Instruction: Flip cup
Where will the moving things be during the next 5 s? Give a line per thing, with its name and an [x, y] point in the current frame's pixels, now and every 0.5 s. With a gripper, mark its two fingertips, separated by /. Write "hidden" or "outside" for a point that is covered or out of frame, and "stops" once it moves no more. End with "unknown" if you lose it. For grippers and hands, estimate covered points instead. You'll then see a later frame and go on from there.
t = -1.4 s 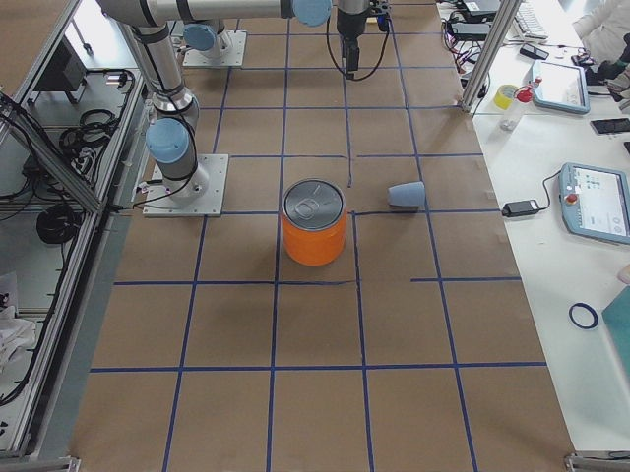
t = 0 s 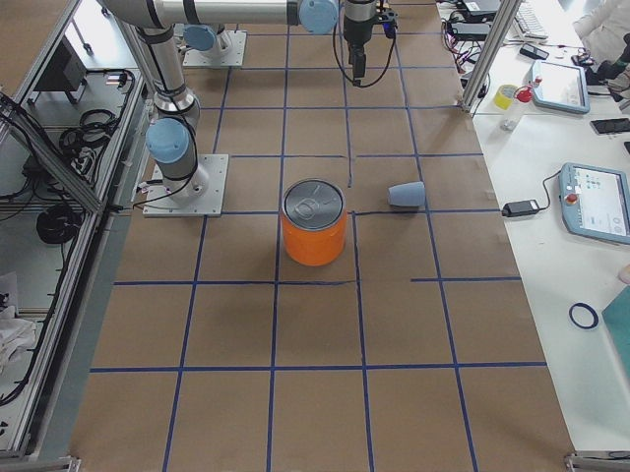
robot's right gripper: [352, 66]/[356, 85] [379, 100]/[381, 121] [399, 150]/[401, 171] [404, 167]/[407, 189] [407, 181]/[411, 203] [409, 184]/[413, 206] [411, 186]/[416, 208] [412, 187]/[417, 209] [412, 190]/[417, 211] [412, 194]/[416, 209] [412, 197]/[414, 205]

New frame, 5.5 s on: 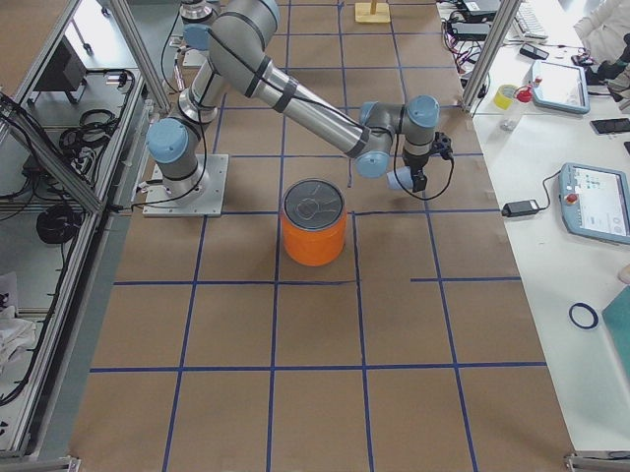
light blue cup: [405, 178] [397, 148] [380, 116] [367, 98] [360, 93] [353, 89] stops
robot's right gripper: [411, 181]/[414, 187] [402, 150]/[406, 155] [382, 117]/[387, 121] [361, 95]/[367, 96] [351, 90]/[357, 89] [347, 89]/[353, 87] [347, 91]/[353, 89] [346, 93]/[352, 92] [345, 94]/[353, 92] [341, 94]/[356, 91] [340, 94]/[357, 90]

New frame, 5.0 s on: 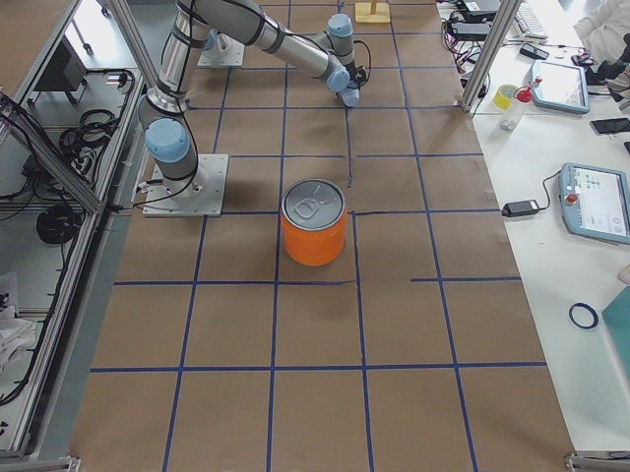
light blue cup: [349, 89] [349, 89] [349, 89] [349, 89] [349, 89] [349, 89] [349, 89] [350, 88] [352, 85] [356, 79] [371, 55]
robot's left gripper: outside outside outside outside [348, 24]/[352, 29] [351, 56]/[355, 58] [352, 75]/[356, 74] [351, 79]/[356, 78] [353, 81]/[354, 81] [361, 70]/[362, 70] [380, 42]/[380, 42]
robot's right gripper: [340, 94]/[357, 90] [340, 89]/[357, 86] [338, 82]/[356, 80] [338, 73]/[357, 74] [331, 62]/[353, 68] [316, 53]/[339, 65] [319, 50]/[337, 66] [334, 39]/[345, 58] [330, 41]/[337, 61] stops

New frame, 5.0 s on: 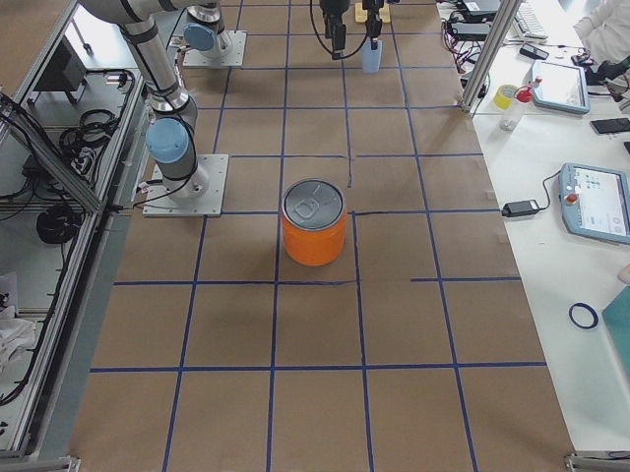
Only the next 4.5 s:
light blue cup: [371, 56] [378, 37] [379, 30] [378, 32] [377, 34] stops
robot's left gripper: [379, 43]/[379, 43] [382, 30]/[382, 31] [380, 34]/[380, 34] [377, 36]/[377, 36] [377, 35]/[377, 35] [377, 33]/[377, 37] [380, 20]/[379, 33] [373, 2]/[372, 15] outside outside
robot's right gripper: [330, 41]/[336, 60] [333, 41]/[336, 61] [339, 41]/[341, 61] [341, 43]/[343, 62] [340, 45]/[342, 64] [339, 45]/[341, 65] [341, 46]/[343, 65] stops

